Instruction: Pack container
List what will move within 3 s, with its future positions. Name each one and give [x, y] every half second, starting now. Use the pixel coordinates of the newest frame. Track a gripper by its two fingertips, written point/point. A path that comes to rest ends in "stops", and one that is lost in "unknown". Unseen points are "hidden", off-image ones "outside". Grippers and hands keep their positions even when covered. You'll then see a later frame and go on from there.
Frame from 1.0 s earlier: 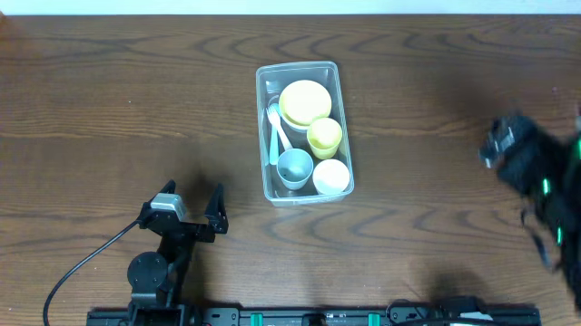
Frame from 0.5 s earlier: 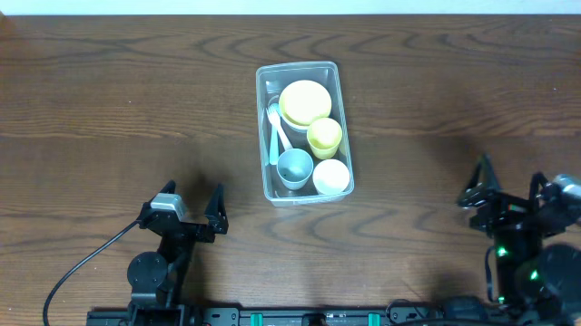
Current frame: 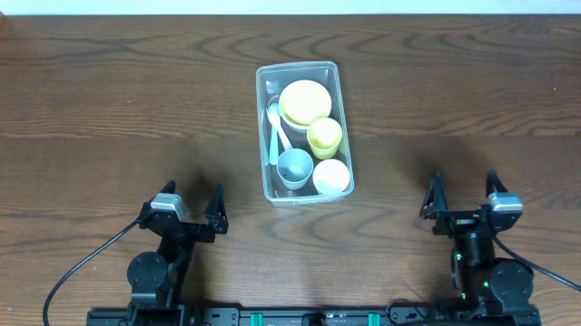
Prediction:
robot's right gripper: [435, 171]/[487, 171] [418, 182]/[466, 179] stops

